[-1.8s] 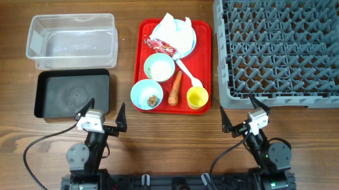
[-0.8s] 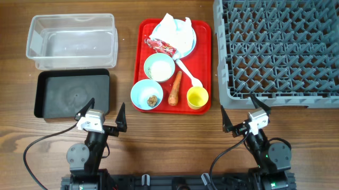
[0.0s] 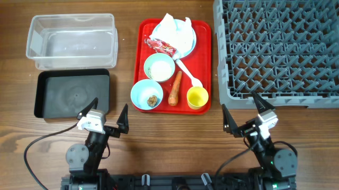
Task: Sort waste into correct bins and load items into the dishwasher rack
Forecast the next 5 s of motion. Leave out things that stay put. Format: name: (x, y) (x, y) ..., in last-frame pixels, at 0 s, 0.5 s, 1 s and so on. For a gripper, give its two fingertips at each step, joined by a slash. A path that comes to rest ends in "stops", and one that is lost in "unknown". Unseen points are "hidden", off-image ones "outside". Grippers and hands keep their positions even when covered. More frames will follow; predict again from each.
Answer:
green bowl: (159, 68) (159, 68) (159, 68) (159, 68) (159, 68) (159, 68) (159, 68) (159, 68) (158, 68) (130, 74) (101, 81)
robot's left gripper: (98, 98)/(125, 104) (93, 84)/(123, 91) (98, 62)/(125, 60) (122, 56)/(144, 53) (155, 61)/(176, 66) (167, 64)/(178, 68) (171, 68)/(177, 69) (175, 68)/(176, 68) (172, 70)/(172, 70) (168, 61)/(168, 61) (116, 67)/(117, 67)
robot's right gripper: (223, 104)/(251, 91) (229, 97)/(259, 82) (221, 75)/(248, 67) (208, 60)/(232, 58) (210, 57)/(234, 53) (213, 59)/(233, 56) (213, 61)/(233, 58) (214, 61)/(233, 58) (217, 60)/(235, 58) stops

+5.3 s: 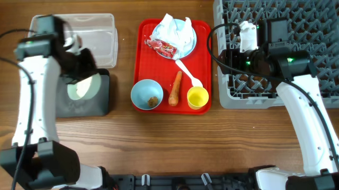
green bowl: (84, 85) (70, 87) (70, 86) (64, 81) (60, 80) (56, 78) (58, 74) (90, 61) (141, 52) hidden hidden
white rice: (83, 87) (66, 92) (65, 95) (62, 100) (62, 100) stops
robot's left gripper: (95, 72)/(95, 72) (75, 75)/(75, 75) (68, 76)/(68, 76) (57, 73)/(57, 73) (44, 71)/(44, 71) (41, 69)/(41, 69) (41, 69)/(41, 69) (88, 48)/(88, 48) (164, 54)/(164, 54) (164, 70)/(164, 70) (151, 69)/(171, 78)

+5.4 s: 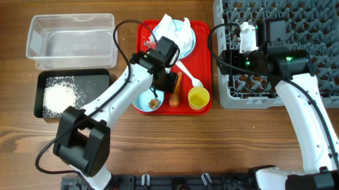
blue bowl: (148, 97) (147, 96) (143, 91) (129, 84) (98, 83) (73, 81) (76, 81) (78, 81) (93, 73) (124, 58) (143, 77)
brown food scrap: (153, 103) (153, 102) (146, 97) (136, 92) hidden hidden hidden (77, 99) (77, 99) hidden (77, 99)
robot's left gripper: (159, 85)/(173, 88) (160, 93)/(168, 94) (161, 94)/(161, 94) (141, 77)/(141, 77) (89, 69)/(89, 69) (74, 70)/(74, 70) (72, 68)/(72, 68) (72, 68)/(72, 68) (82, 57)/(82, 57) (143, 58)/(143, 58) (161, 84)/(161, 84)

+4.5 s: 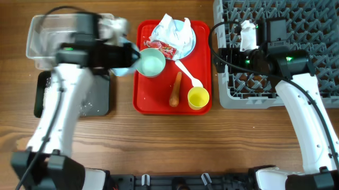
blue bowl: (123, 57) (142, 75) (148, 86) (149, 89) stops
carrot: (176, 90) (176, 90) (176, 90) (176, 90) (176, 90) (176, 90) (176, 90) (176, 90) (175, 88) (163, 79) (109, 76)
robot's left gripper: (140, 56)/(140, 56) (162, 83)/(162, 83) (164, 90)/(164, 90) (163, 92)/(169, 94) (167, 71)/(184, 77) (172, 77)/(186, 83) (176, 84)/(186, 89) (174, 87)/(182, 91) (176, 90)/(177, 91) (175, 71)/(177, 72) (106, 68)/(109, 68)

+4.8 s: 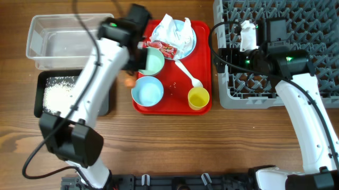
carrot: (132, 72) (76, 85) (76, 100) (87, 92) (93, 86) stops
large white napkin: (166, 32) (166, 32) (166, 32) (166, 32) (166, 32) (166, 32) (166, 32) (166, 32) (166, 32) (171, 35) (174, 31)
red wrapper: (162, 49) (162, 49) (162, 49) (162, 49) (162, 49) (162, 49) (162, 49) (162, 49) (162, 50) (166, 53) (169, 61)
robot's left gripper: (132, 66)/(134, 66) (69, 83)/(71, 82) (76, 99)/(78, 97) (76, 102)/(87, 92) (91, 44)/(108, 35) (143, 35)/(166, 34) (148, 2)/(176, 3) (160, 35)/(182, 38) (161, 45)/(179, 48) (170, 46)/(170, 46) (168, 22)/(168, 22)
robot's right gripper: (213, 60)/(239, 58) (213, 59)/(239, 58) (213, 59)/(239, 57) (213, 59)/(239, 58) (213, 59)/(239, 58) (214, 61)/(239, 60) (220, 57)/(246, 57) (221, 59)/(247, 60) stops

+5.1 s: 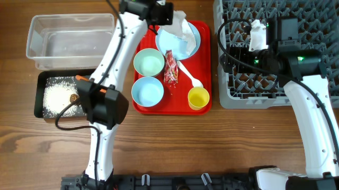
large white napkin: (174, 23) (128, 23) (81, 35) (82, 41) (83, 44) stops
small white napkin: (188, 36) (188, 36) (188, 36) (188, 36) (188, 36) (188, 36) (188, 36) (185, 38) hidden (99, 50) (100, 51)
red wrapper: (171, 68) (170, 75) stops
robot's left gripper: (163, 15)/(163, 15) (113, 15)/(113, 15) (70, 38)/(73, 37) (67, 39)/(91, 27) (134, 22)/(160, 24) (172, 22)/(194, 28) (181, 37)/(195, 42) (184, 44)/(184, 44) (113, 19)/(113, 19) (81, 45)/(105, 38) (107, 36)/(133, 32)

